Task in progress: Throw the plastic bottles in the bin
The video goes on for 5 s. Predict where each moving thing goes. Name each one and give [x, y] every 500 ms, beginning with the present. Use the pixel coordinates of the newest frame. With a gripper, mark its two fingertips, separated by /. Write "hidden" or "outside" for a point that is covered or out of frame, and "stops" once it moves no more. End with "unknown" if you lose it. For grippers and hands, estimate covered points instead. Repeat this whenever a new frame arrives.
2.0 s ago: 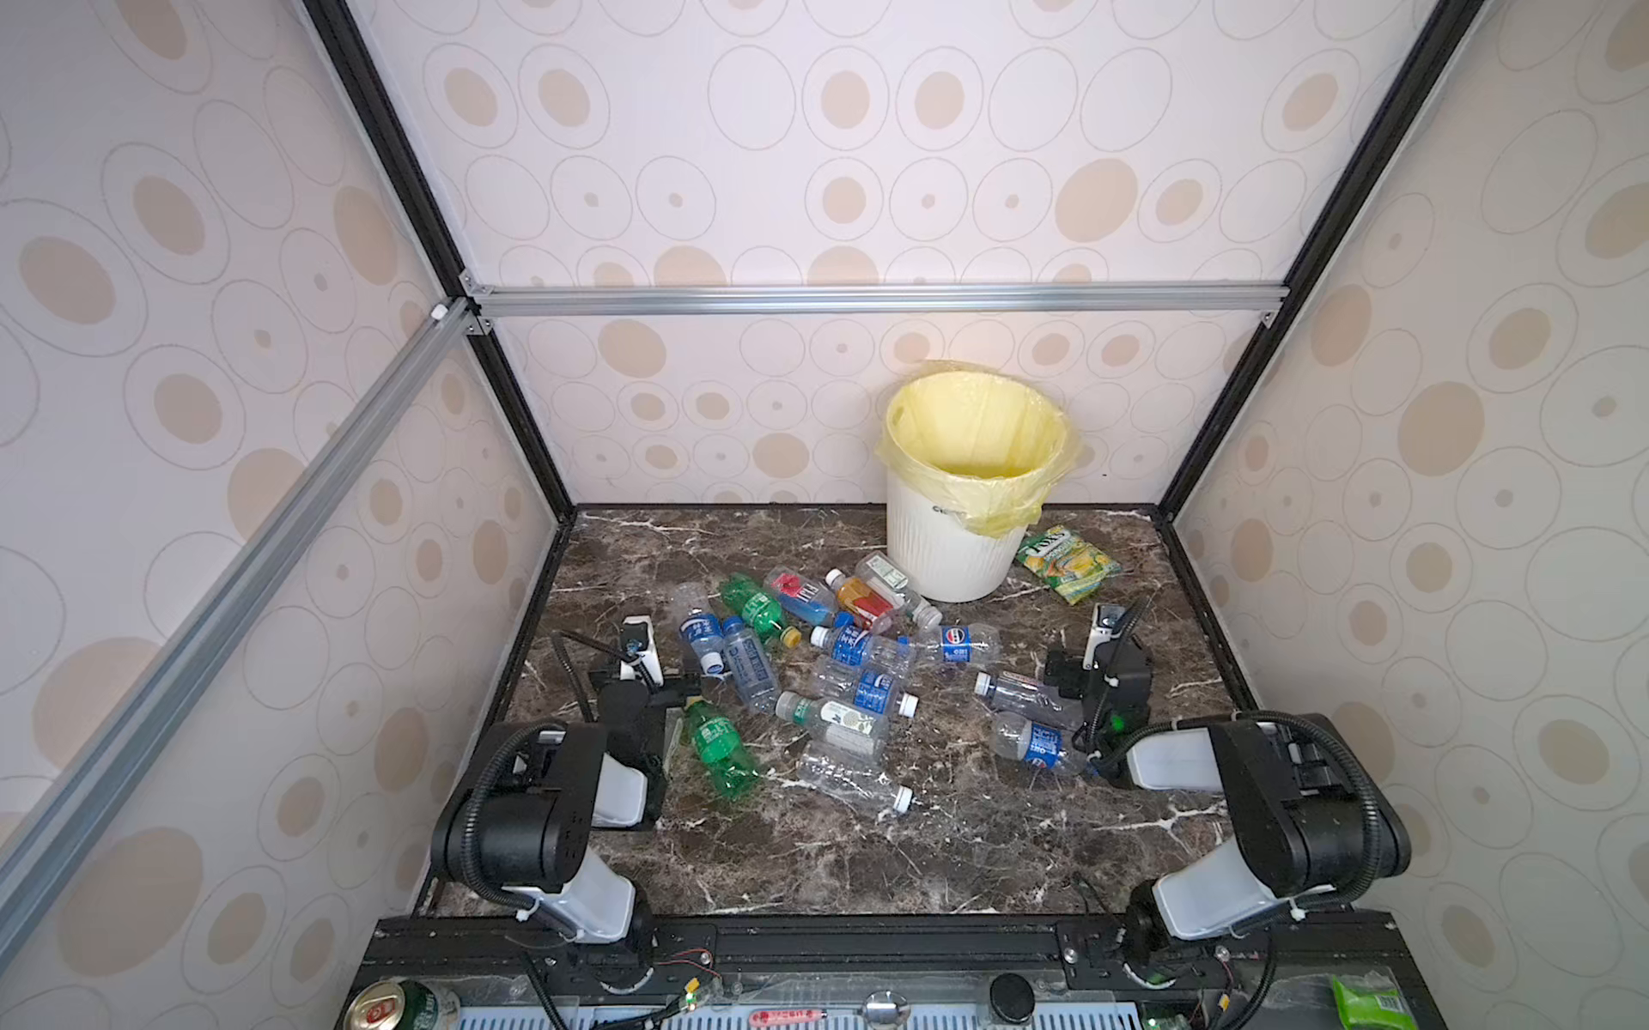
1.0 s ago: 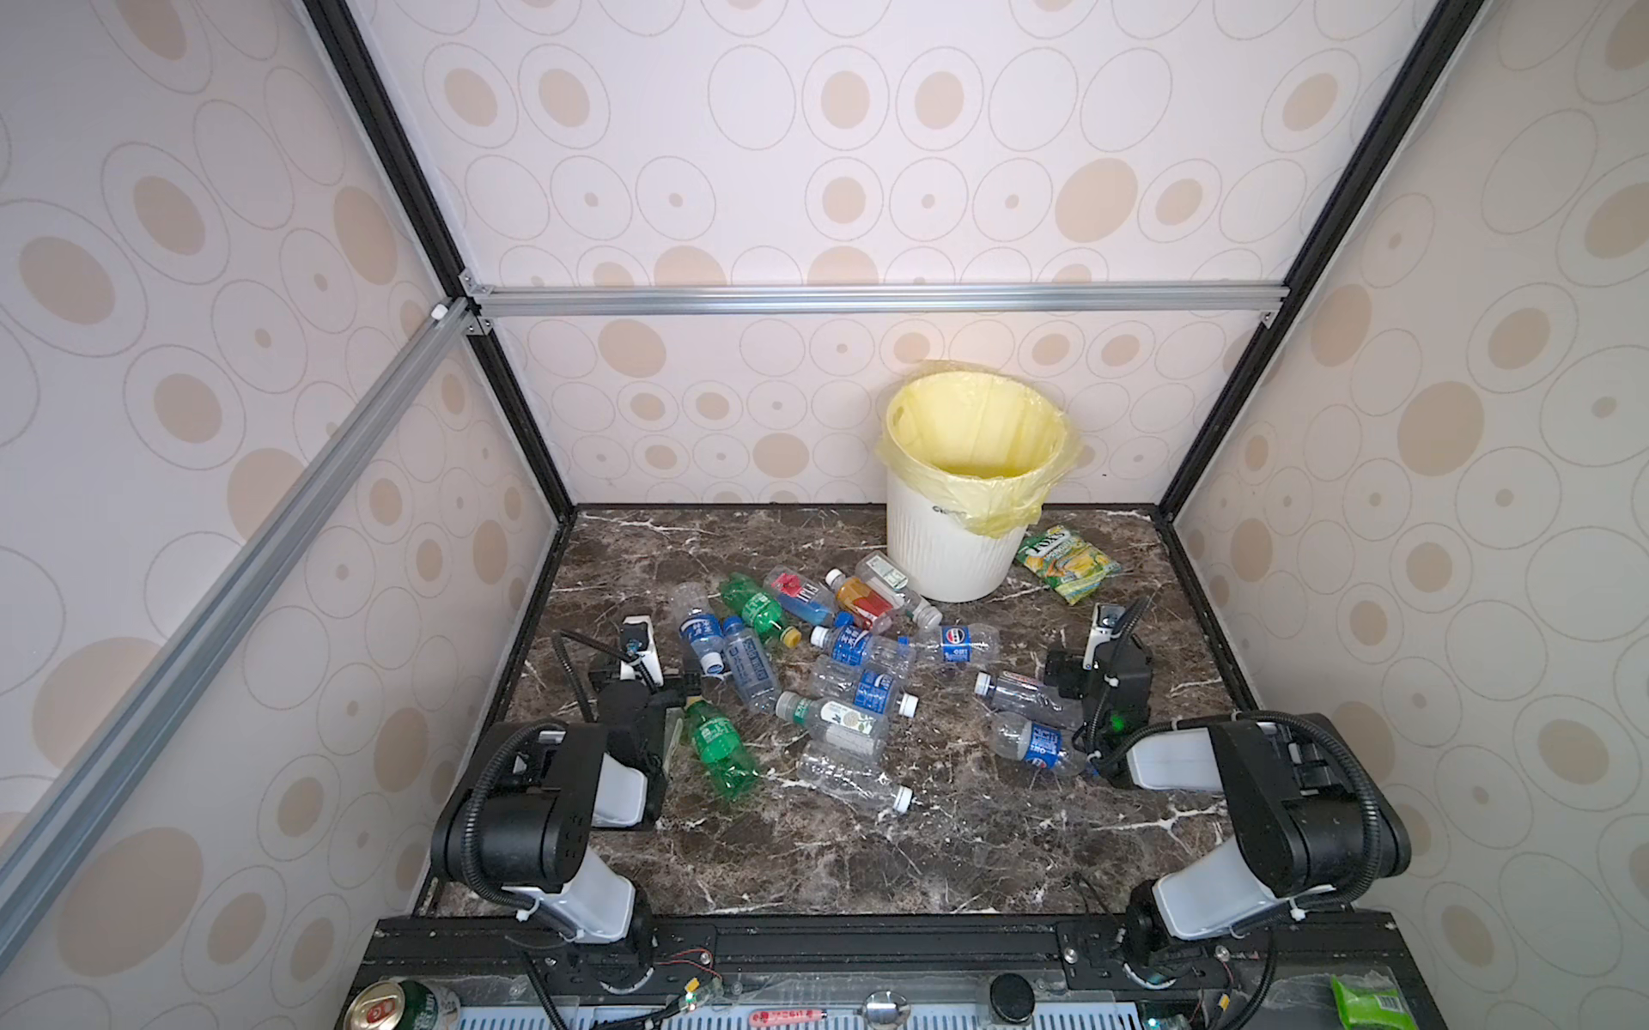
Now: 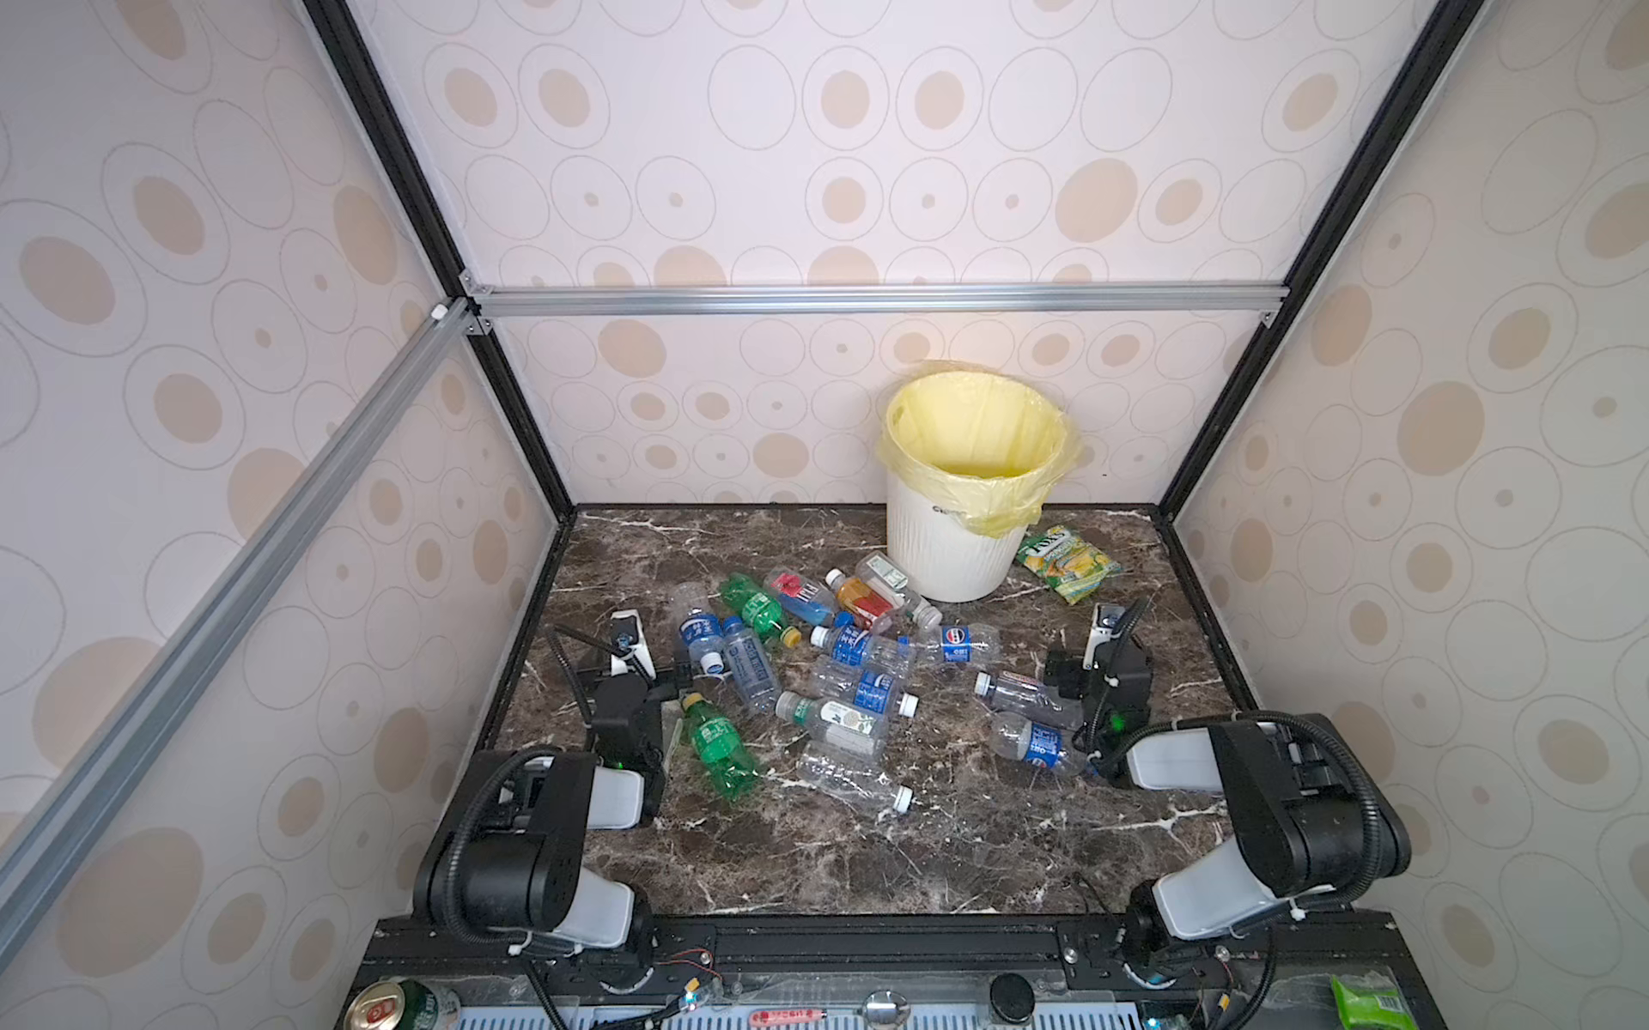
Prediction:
clear bottle with green neck band: [665, 729] [665, 729] [665, 729] [665, 729] [664, 729] [662, 731] [660, 733] [666, 738] [674, 737] [680, 732] [687, 685]
robot's left gripper: [606, 641]/[672, 632] [598, 610]/[669, 597] [693, 565]/[762, 573] [759, 539]/[824, 564] [705, 547]/[774, 549] [637, 677]/[701, 655] [624, 738]/[687, 710] [635, 740]/[688, 715] [646, 735]/[688, 714] [655, 738]/[694, 720] [674, 723]/[702, 709]
robot's right gripper: [1058, 642]/[1122, 649] [1059, 636]/[1123, 640] [1111, 601]/[1179, 627] [1042, 621]/[1103, 642] [949, 606]/[1014, 600] [894, 608]/[959, 579] [900, 617]/[965, 591] [892, 631]/[956, 607] [889, 641]/[953, 618] [878, 647]/[941, 625] [874, 630]/[938, 617]

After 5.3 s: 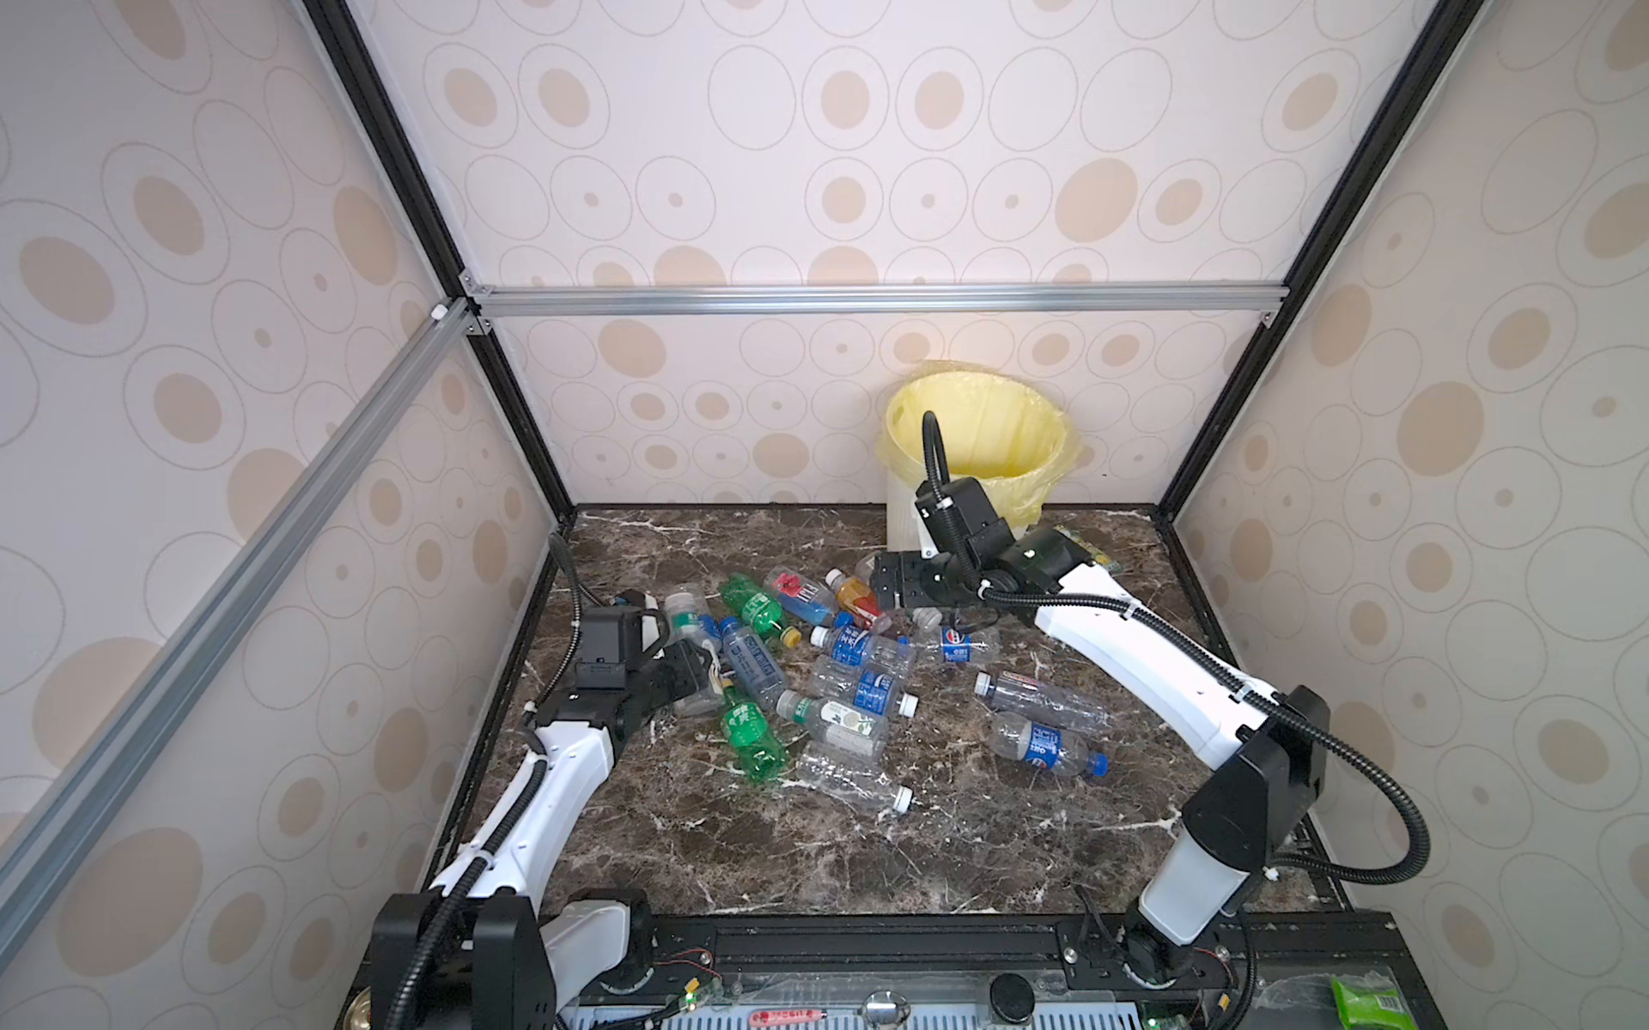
clear bottle with green neck band: [691, 657] [794, 590] [847, 573] [859, 579] [863, 568] [911, 499] [978, 436] [977, 484] hidden hidden hidden
robot's left gripper: [683, 670]/[710, 659] [792, 576]/[820, 578] [845, 580]/[871, 587] [853, 585]/[877, 592] [850, 588]/[876, 594] [830, 565]/[884, 579] [877, 474]/[943, 499] [847, 490]/[915, 511] [788, 531]/[857, 539] [724, 636]/[792, 626] [716, 734]/[777, 709]
robot's right gripper: [872, 583]/[934, 580] [862, 519]/[914, 527] [857, 534]/[898, 541] [857, 529]/[885, 534] [854, 531]/[874, 534] [884, 453]/[907, 454] [1029, 307]/[1060, 310] [976, 396]/[1031, 404] [939, 406]/[1008, 406] [894, 551]/[961, 534] [884, 626]/[947, 606]

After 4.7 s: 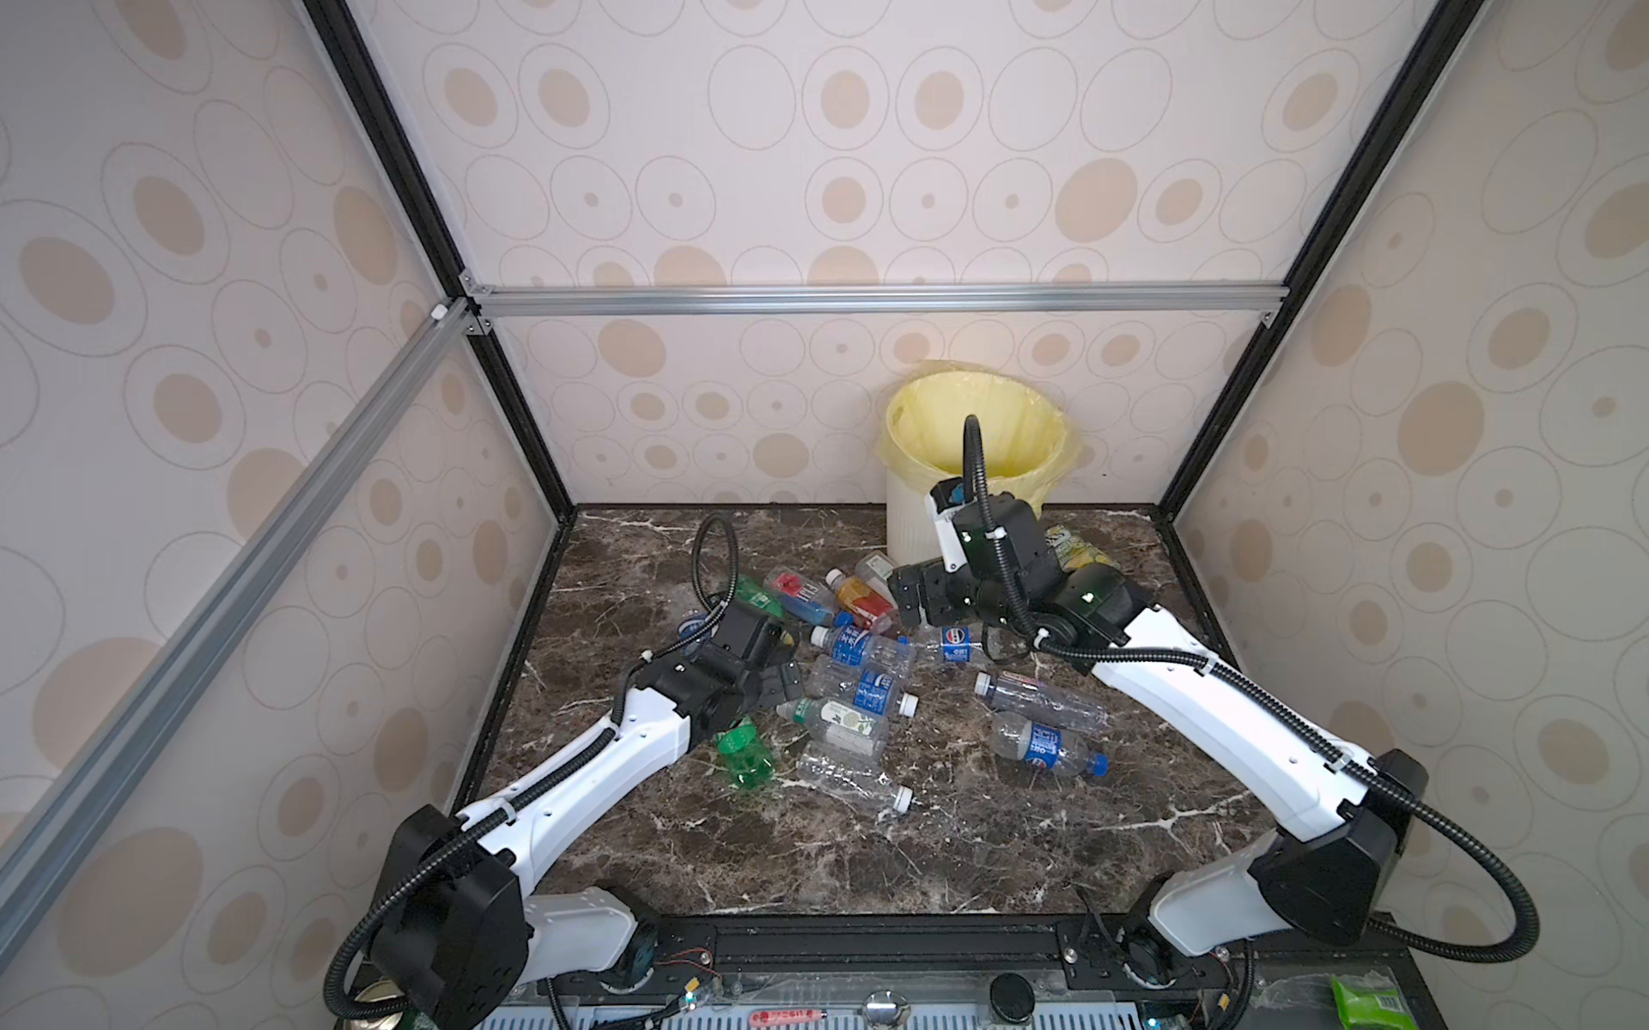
green bottle with yellow cap: [739, 742] [745, 742] [745, 742] [746, 740] [754, 719] [786, 658] [825, 584] [841, 575] [849, 580] [856, 582] [866, 562]
robot's left gripper: [721, 688]/[786, 669] [710, 744]/[767, 718] [716, 760]/[763, 737] [722, 758]/[761, 739] [732, 734]/[763, 723] [765, 655]/[795, 652] [817, 582]/[845, 586] [842, 598]/[870, 607] [841, 601]/[870, 610] [841, 601]/[879, 613] [835, 599]/[886, 616]
robot's right gripper: [891, 582]/[956, 562] [879, 627]/[941, 608] [864, 631]/[925, 616] [859, 630]/[919, 617] [858, 641]/[918, 630] [857, 583]/[913, 585] [862, 524]/[914, 532] [846, 534]/[880, 540] [849, 530]/[866, 533] [851, 528]/[867, 530] [860, 516]/[878, 517]

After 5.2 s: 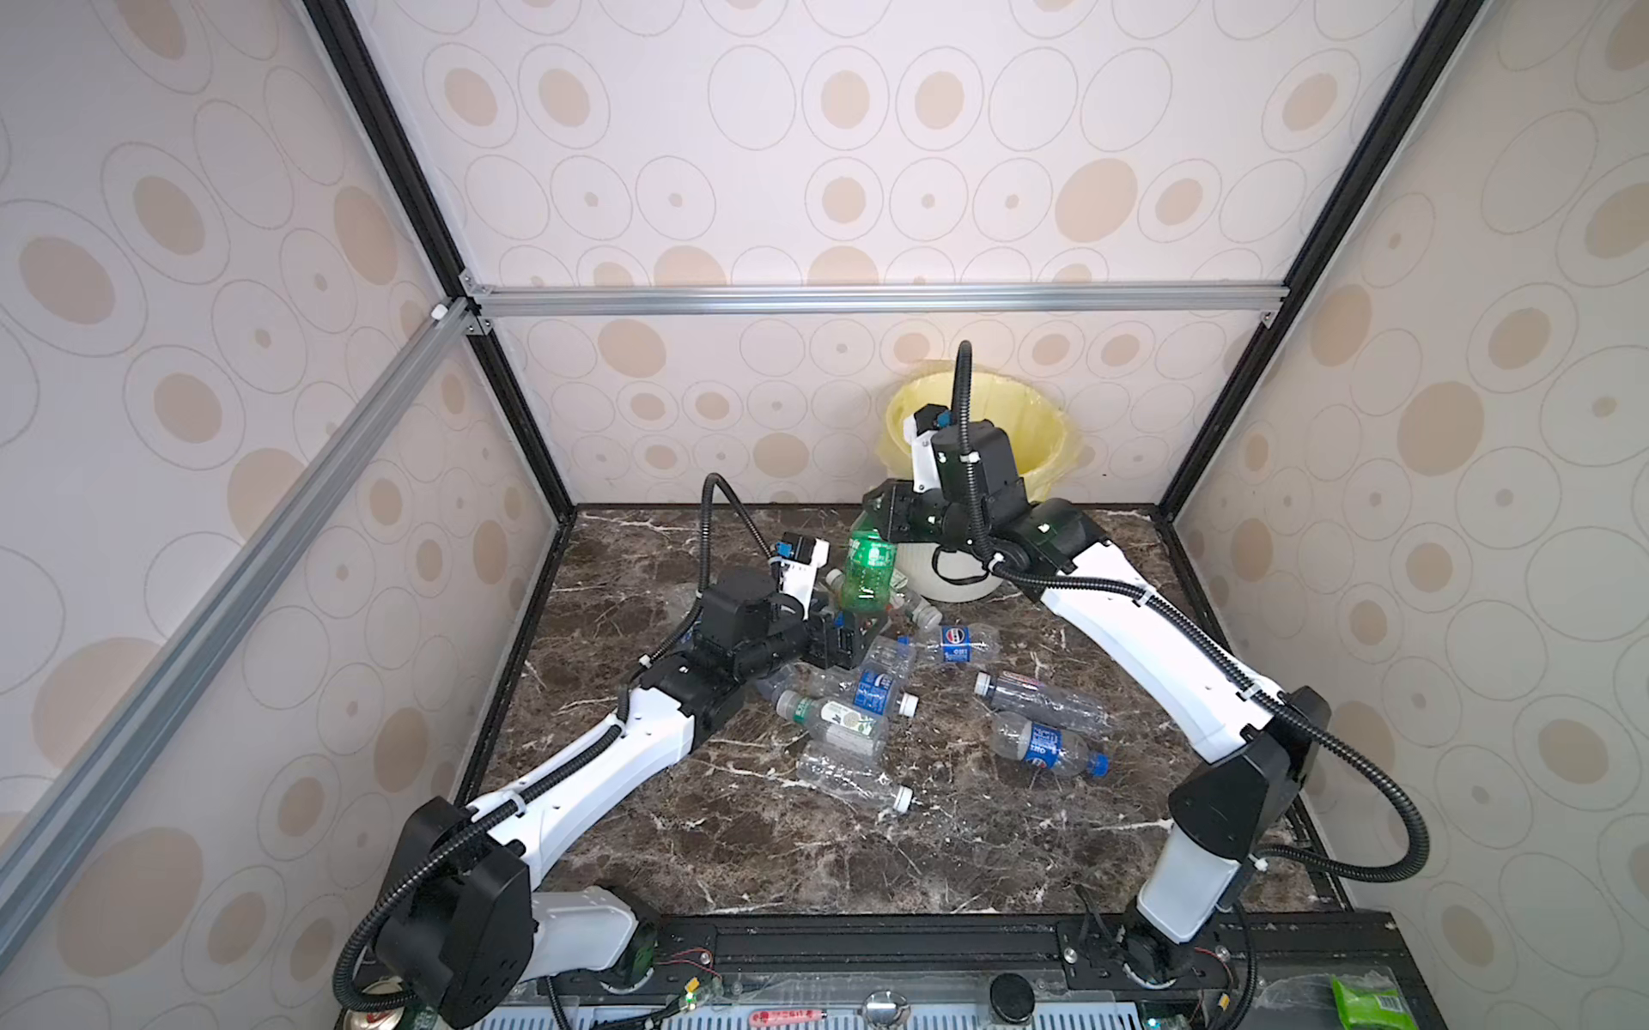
green bottle with yellow cap: [871, 554] [948, 425] [1020, 348] hidden hidden hidden hidden hidden hidden hidden hidden
robot's left gripper: [833, 600]/[885, 617] [861, 501]/[924, 526] [904, 483]/[969, 512] [893, 508]/[956, 537] [874, 525]/[939, 550] [778, 532]/[844, 535] [677, 609]/[734, 585] [665, 644]/[716, 616] [667, 650]/[710, 627] [678, 644]/[709, 626] [686, 625]/[714, 608]
robot's right gripper: [868, 499]/[886, 499] [957, 358]/[980, 359] [1038, 287]/[1063, 290] [962, 402]/[1023, 410] [976, 374]/[1044, 384] [947, 447]/[1014, 448] [841, 554]/[900, 528] [791, 602]/[846, 571] [782, 606]/[836, 581] stops

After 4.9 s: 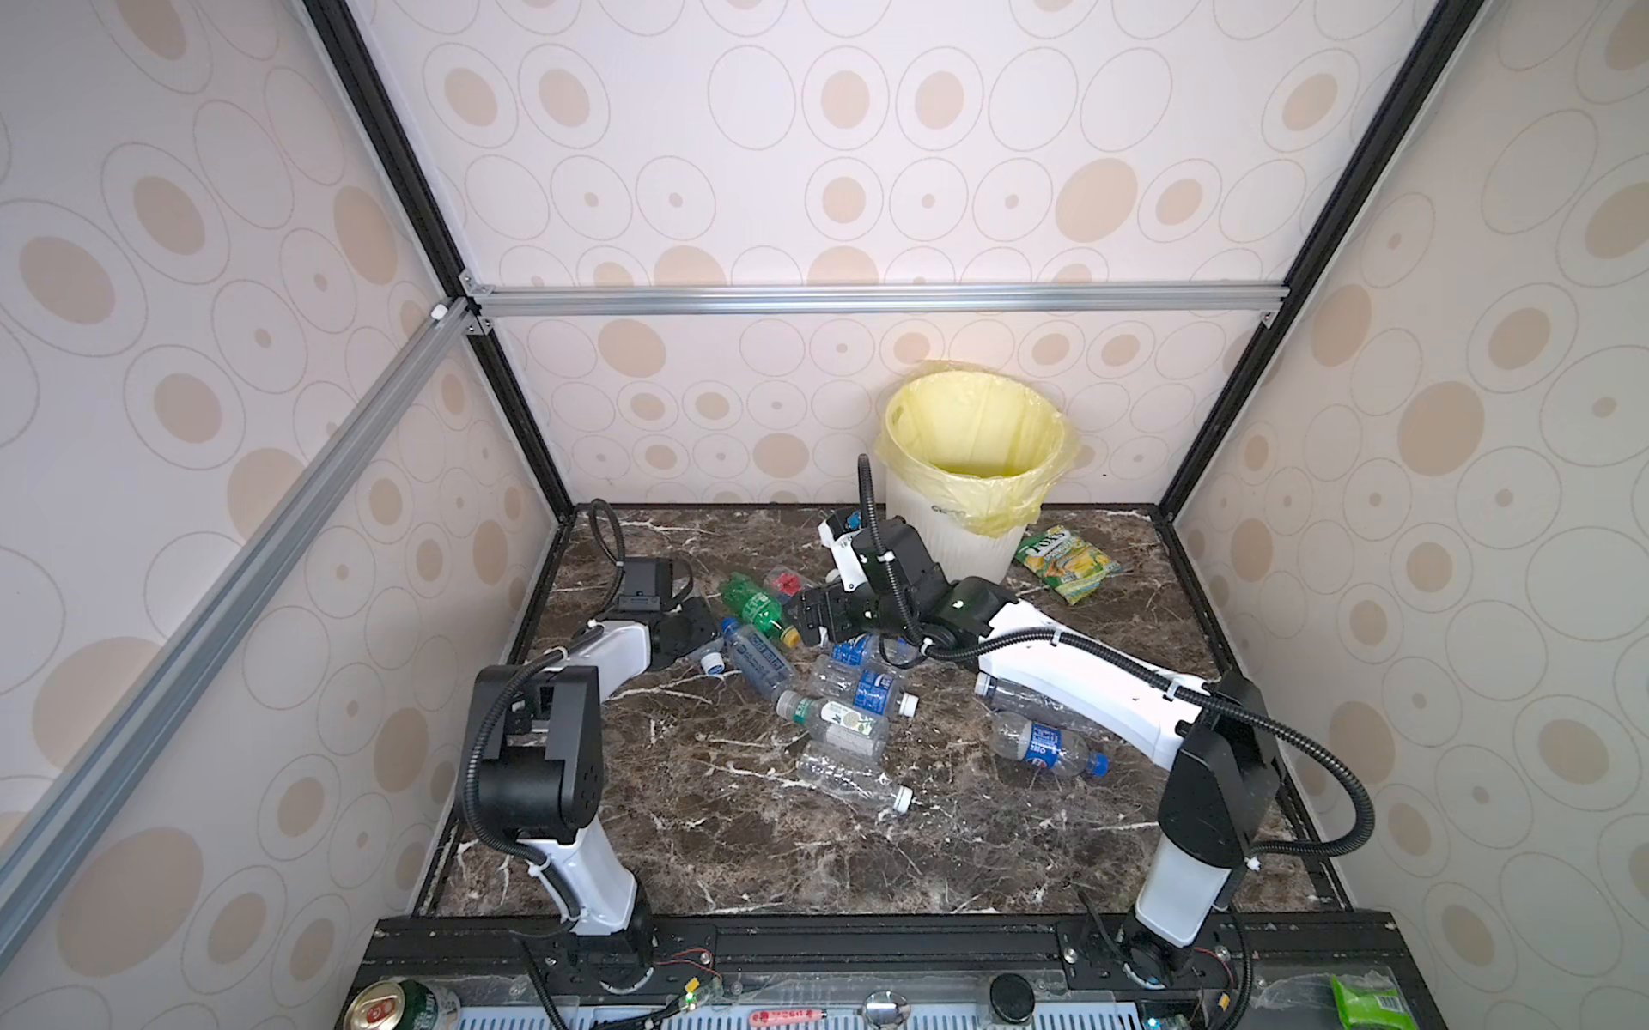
blue-label bottle with white cap: [696, 628] [722, 584] [801, 572] [819, 578] [828, 582] [829, 582] [861, 543] [953, 451] [1019, 379] [977, 397] hidden
robot's left gripper: [686, 639]/[715, 622] [707, 592]/[734, 579] [792, 581]/[818, 581] [816, 589]/[842, 593] [817, 592]/[845, 596] [814, 591]/[850, 597] [809, 593]/[859, 603] [867, 526]/[926, 551] [903, 503]/[966, 533] [890, 514]/[954, 544] [882, 534]/[944, 564]
robot's right gripper: [786, 609]/[841, 590] [809, 550]/[867, 545] [821, 513]/[877, 516] [812, 529]/[857, 534] [813, 540]/[839, 544] [817, 540]/[844, 543] [847, 499]/[875, 500] [946, 398]/[979, 399] [1065, 298]/[1106, 302] [947, 386]/[1010, 391] [967, 358]/[1038, 366]

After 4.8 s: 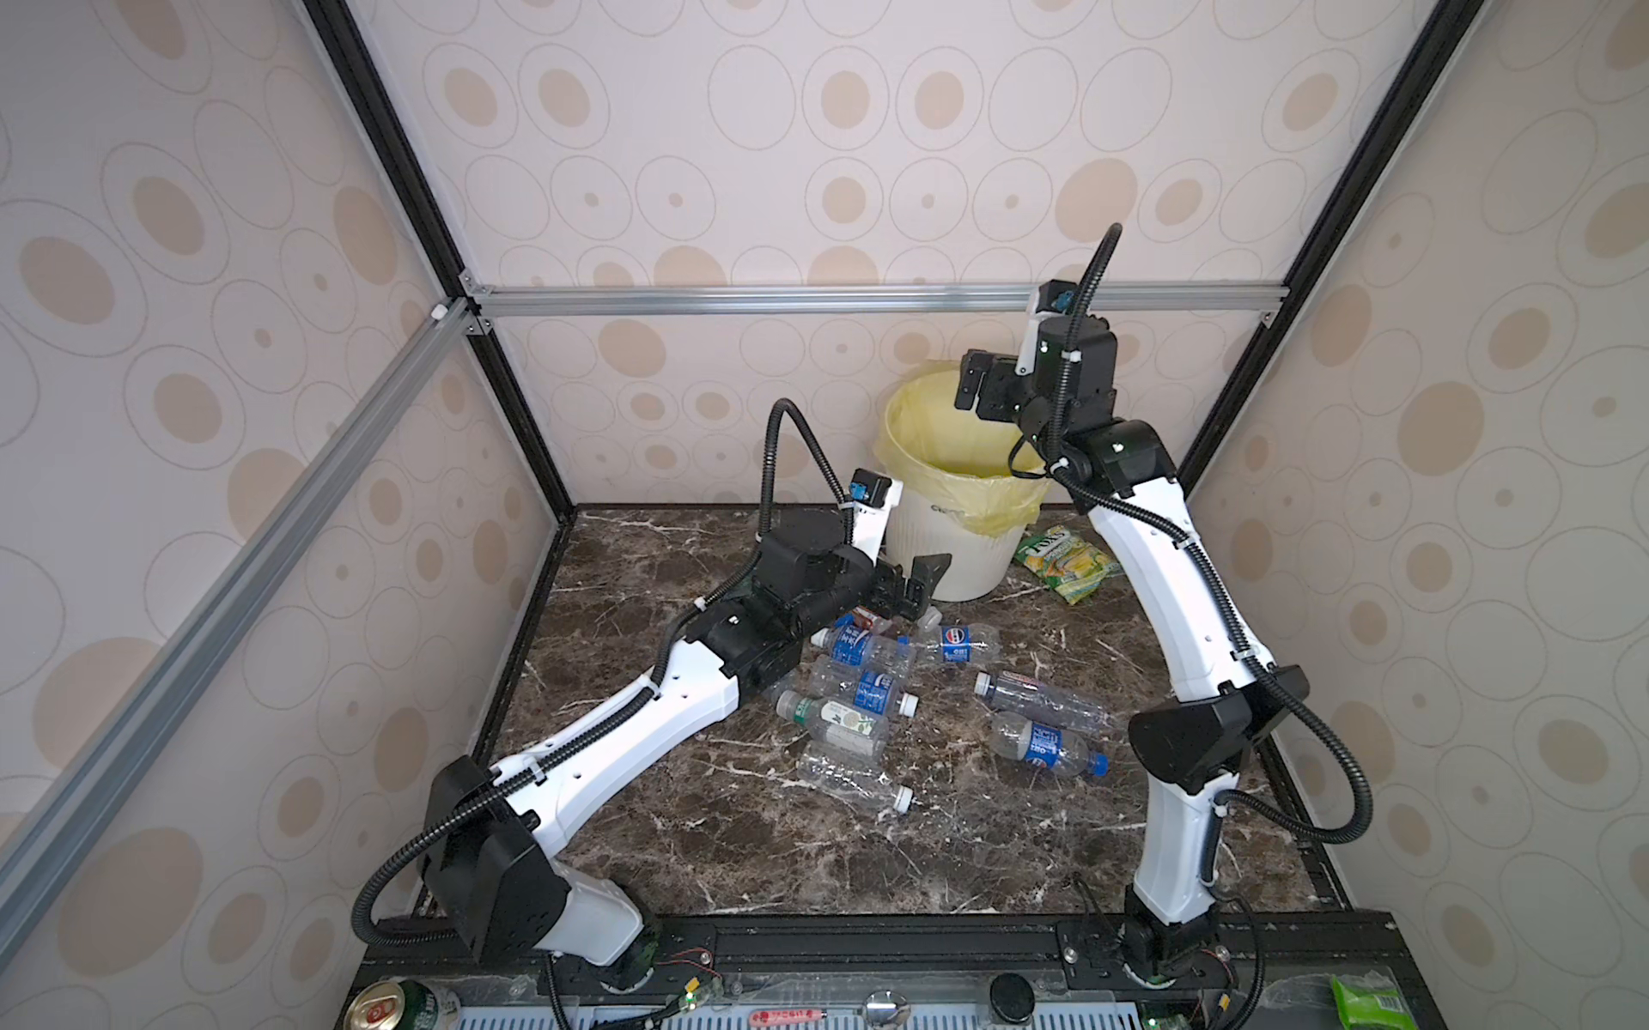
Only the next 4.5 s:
clear bottle with blue cap: [758, 659] [758, 659] [758, 659] [758, 659] [758, 659] [750, 661] [742, 646] [763, 600] [791, 572] [806, 564]
robot's left gripper: [885, 529]/[948, 559] [856, 545]/[922, 569] [752, 597]/[815, 595] [733, 653]/[788, 635] [729, 662]/[775, 644] [721, 660]/[760, 641] [727, 641]/[756, 626] [750, 600]/[771, 578] [783, 576]/[794, 549] [800, 569]/[810, 542]
robot's right gripper: [965, 360]/[1035, 368] [959, 397]/[1028, 403] [931, 490]/[996, 487] [869, 616]/[929, 598] [870, 632]/[930, 615] [861, 637]/[920, 620] [849, 643]/[907, 627] [828, 620]/[882, 613] [803, 621]/[856, 614] [799, 601]/[847, 596]

